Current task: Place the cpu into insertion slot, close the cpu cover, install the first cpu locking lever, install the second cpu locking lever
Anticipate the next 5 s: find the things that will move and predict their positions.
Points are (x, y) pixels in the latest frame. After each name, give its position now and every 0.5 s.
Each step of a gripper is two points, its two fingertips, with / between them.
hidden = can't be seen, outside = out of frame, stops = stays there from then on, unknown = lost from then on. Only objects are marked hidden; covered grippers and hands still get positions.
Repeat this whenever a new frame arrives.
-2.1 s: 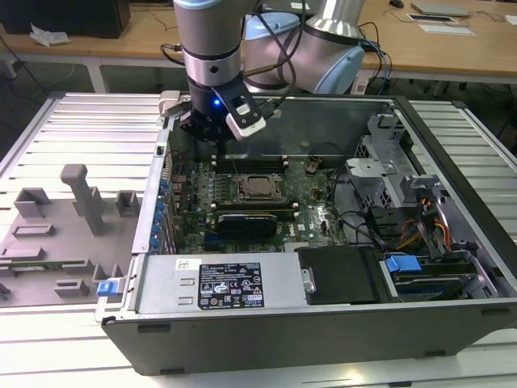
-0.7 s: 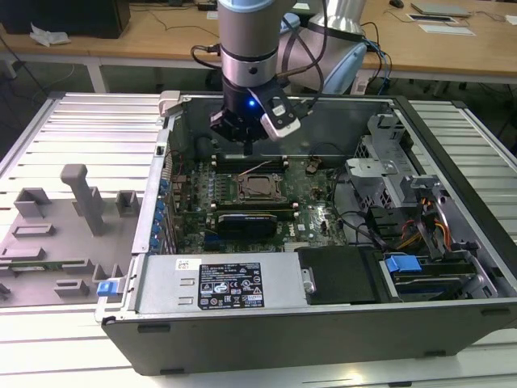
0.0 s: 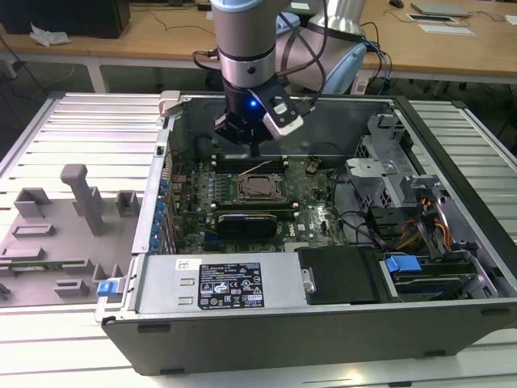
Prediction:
gripper: (256, 154)/(255, 154) (260, 154)/(260, 154) (263, 154)/(262, 155) (267, 155)/(266, 155) (266, 158)/(266, 158) (266, 158)/(266, 158) (266, 159)/(265, 159) (263, 162)/(263, 162) stops

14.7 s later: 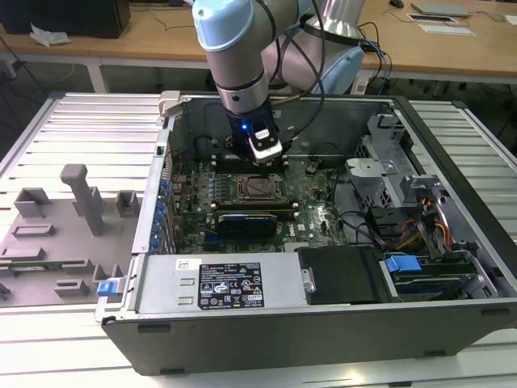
gripper: (267, 172)/(266, 172) (267, 172)/(266, 172) (267, 166)/(267, 166) (268, 159)/(268, 159) (268, 157)/(268, 157) (262, 159)/(262, 159) (252, 160)/(252, 160) (251, 161)/(250, 161) (251, 167)/(250, 167) stops

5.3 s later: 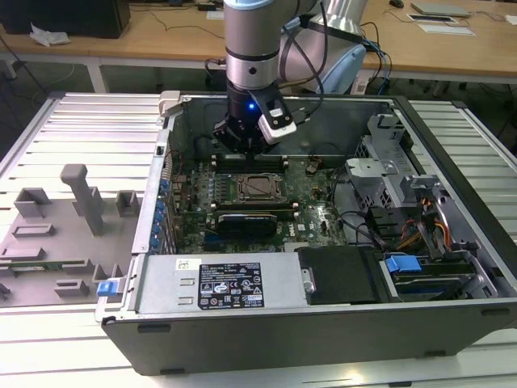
gripper: (252, 168)/(252, 168) (260, 168)/(260, 168) (260, 170)/(260, 170) (261, 174)/(261, 174) (262, 178)/(262, 178) stops

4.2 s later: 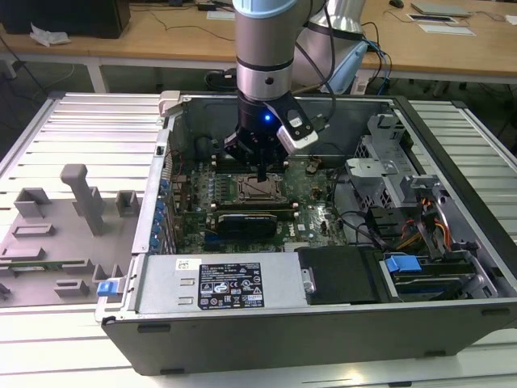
gripper: (262, 179)/(262, 179) (262, 181)/(262, 181) (263, 183)/(262, 183) (263, 187)/(263, 187) (264, 190)/(263, 191) (262, 191)/(261, 191) (259, 191)/(259, 191) (256, 193)/(256, 193) (255, 194)/(255, 194) (253, 195)/(253, 195) (250, 196)/(249, 196)

